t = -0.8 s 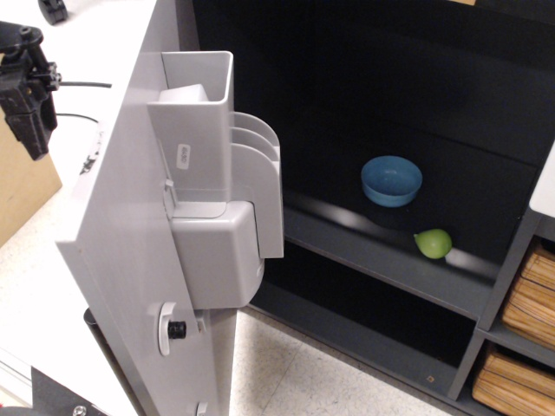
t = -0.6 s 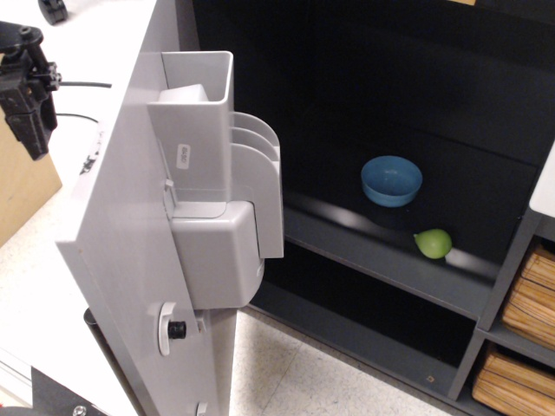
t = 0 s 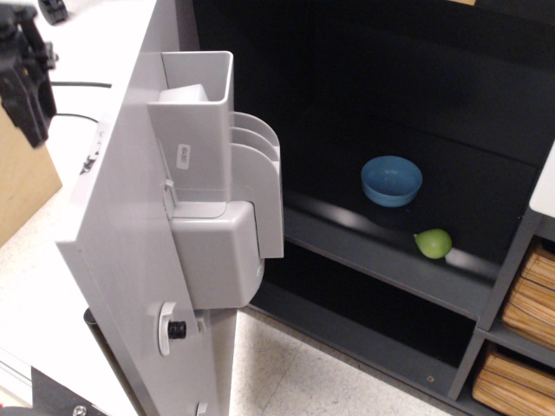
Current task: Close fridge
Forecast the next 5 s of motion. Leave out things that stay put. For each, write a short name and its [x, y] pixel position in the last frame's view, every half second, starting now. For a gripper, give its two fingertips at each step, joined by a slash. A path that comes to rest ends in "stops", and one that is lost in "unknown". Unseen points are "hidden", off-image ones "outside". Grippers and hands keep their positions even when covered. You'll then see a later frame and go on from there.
grey fridge door: [163, 250] [164, 250] [170, 250] [211, 244] [276, 236] [312, 216] [319, 212] [319, 212] [322, 210] [337, 197] [354, 181]
black robot gripper: [0, 171]/[38, 146] [12, 150]/[81, 127] [72, 179]/[176, 161] [158, 172]/[270, 156] [261, 141]/[362, 124] [335, 115]/[435, 97] [285, 157]/[411, 140] [242, 216]/[342, 226] [237, 230]/[317, 253] [294, 195]/[368, 215] [336, 175]/[408, 192]

